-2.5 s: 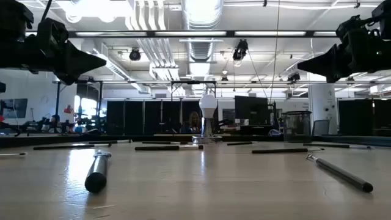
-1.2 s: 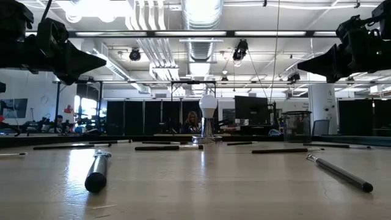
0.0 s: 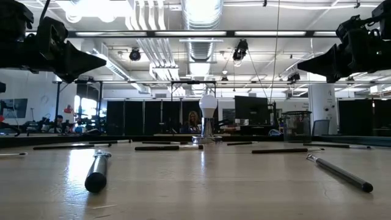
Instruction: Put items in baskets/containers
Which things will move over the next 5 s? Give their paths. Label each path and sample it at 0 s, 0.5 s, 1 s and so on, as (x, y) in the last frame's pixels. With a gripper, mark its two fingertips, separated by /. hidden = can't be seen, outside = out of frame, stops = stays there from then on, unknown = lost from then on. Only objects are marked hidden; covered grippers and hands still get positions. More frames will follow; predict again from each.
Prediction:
thin black makeup brush: (72, 147) (72, 147) (72, 147) (72, 147) (72, 147) (72, 147) (73, 144) (74, 142) (73, 144) (82, 142) (127, 119)
robot's left gripper: (106, 69)/(106, 69) (106, 67)/(106, 67) (112, 61)/(112, 61) (127, 75)/(127, 75) (121, 101)/(123, 99) (108, 130)/(112, 130) (106, 141)/(110, 142) (109, 138)/(114, 138) (105, 140)/(108, 141) (109, 142)/(110, 142) (174, 86)/(174, 86)
robot's right gripper: (298, 66)/(298, 66) (299, 45)/(299, 45) (300, 41)/(300, 41) (300, 42)/(300, 42) (300, 37)/(300, 37) (300, 38)/(300, 38) (301, 37)/(301, 37) (301, 37)/(301, 37) (301, 37)/(301, 37) (301, 37)/(301, 37) (297, 44)/(297, 44)

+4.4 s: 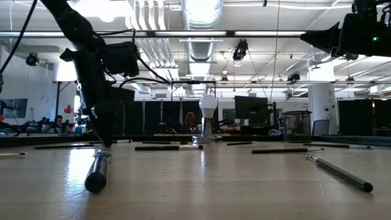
thin black makeup brush: (73, 146) (118, 124) (164, 101) (200, 83) (199, 83) (200, 83) (202, 86) (236, 79) (283, 82) (292, 106) (293, 120)
robot's left gripper: (106, 144)/(107, 144) (162, 101)/(162, 101) (192, 61)/(192, 61) (201, 59)/(201, 59) (200, 56)/(200, 56) (199, 57)/(199, 57) (199, 58)/(199, 58) (199, 63)/(199, 59) (199, 65)/(199, 62) (199, 67)/(200, 64) (199, 69)/(200, 65)
robot's right gripper: (301, 37)/(301, 37) (299, 41)/(299, 41) (288, 60)/(288, 60) (273, 69)/(273, 69) (228, 71)/(229, 75) (199, 65)/(201, 73) (194, 69)/(194, 70) (230, 65)/(230, 66) (276, 73)/(276, 73) (283, 95)/(284, 95) (284, 109)/(285, 109)

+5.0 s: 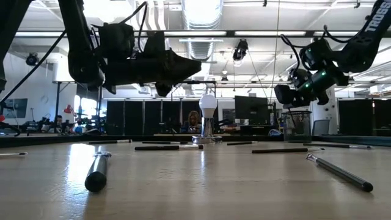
slim black and silver makeup brush: (337, 146) (337, 146) (337, 146) (337, 146) (337, 146) (337, 146) (337, 146) (337, 146) (337, 146) (337, 146) (328, 140)
robot's left gripper: (199, 69)/(200, 65) (199, 70)/(200, 67) (199, 70)/(200, 67) (200, 71)/(200, 68) (200, 72)/(200, 68) (200, 73)/(200, 69) (200, 79)/(200, 75) (200, 81)/(200, 78) stops
robot's right gripper: (284, 109)/(285, 109) (283, 111)/(283, 111) (283, 104)/(286, 104) (288, 98)/(288, 98) (288, 104)/(288, 104) (279, 111)/(282, 111) (286, 97)/(287, 97) (314, 97)/(314, 97) (345, 124)/(347, 124) (354, 144)/(358, 143) (346, 144)/(346, 144)

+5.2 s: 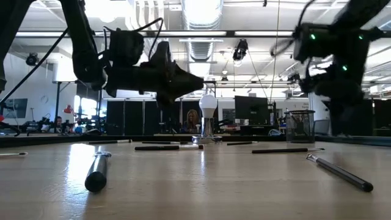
slim black and silver makeup brush: (318, 133) (268, 113) (238, 115) (216, 104) (211, 99) (202, 87) (207, 53) (210, 45) (219, 49) (261, 70) (295, 93)
robot's left gripper: (201, 86)/(202, 82) (203, 102)/(203, 97) (196, 116)/(199, 105) (196, 113)/(198, 102) (194, 117)/(195, 116) (201, 95)/(201, 94) (208, 65)/(208, 65) (211, 61)/(211, 61) (210, 66)/(210, 64) (210, 72)/(210, 68) (210, 74)/(210, 70)
robot's right gripper: (333, 134)/(333, 134) (286, 115)/(286, 115) (251, 110)/(251, 110) (235, 100)/(234, 100) (231, 94)/(231, 93) (240, 59)/(240, 59) (231, 34)/(232, 40) (204, 22)/(206, 32) (209, 23)/(209, 23) (266, 47)/(266, 47) (285, 82)/(285, 82)

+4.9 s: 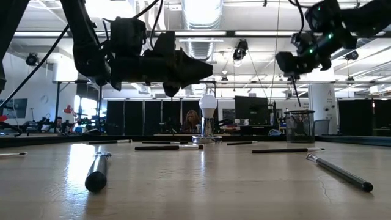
slim black and silver makeup brush: (295, 87) (295, 111) (298, 122) (301, 125) stops
thick black and silver makeup brush: (169, 148) (169, 148) (169, 148) (169, 148) (169, 148) (169, 148) (169, 148) (169, 148) (169, 148) (168, 145) (175, 131)
robot's left gripper: (210, 73)/(210, 69) (209, 77)/(210, 73) (209, 78)/(210, 74) (209, 78)/(210, 74) (209, 81)/(210, 78) (210, 113)/(210, 113) (190, 126)/(190, 126) (189, 130)/(196, 127) (194, 139)/(201, 138) (191, 147)/(193, 147) (197, 110)/(197, 110)
robot's right gripper: (285, 77)/(285, 77) (282, 102)/(282, 102) (284, 113)/(285, 113) (282, 108)/(288, 108) (279, 96)/(279, 96) (272, 89)/(272, 89) (272, 86)/(272, 86) stops

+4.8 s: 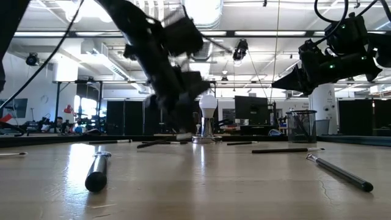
thick black and silver makeup brush: (167, 140) (188, 117) (205, 93) (207, 79) (206, 79) (217, 77) (228, 75) (257, 78) (291, 94) (294, 114) (295, 122)
robot's left gripper: (189, 129)/(190, 129) (200, 89)/(200, 89) (200, 67)/(200, 67) (201, 53)/(201, 53) (195, 53)/(195, 53) (194, 56)/(194, 56) (192, 61)/(193, 60) (193, 63)/(194, 60) stops
robot's right gripper: (272, 86)/(272, 86) (272, 86)/(272, 86) (269, 81)/(269, 81) (257, 68)/(257, 73) (218, 60)/(218, 68) (192, 62)/(192, 71) (197, 66)/(198, 66) (255, 65)/(255, 65) (284, 83)/(284, 83) (282, 100)/(282, 100) (284, 110)/(284, 110)

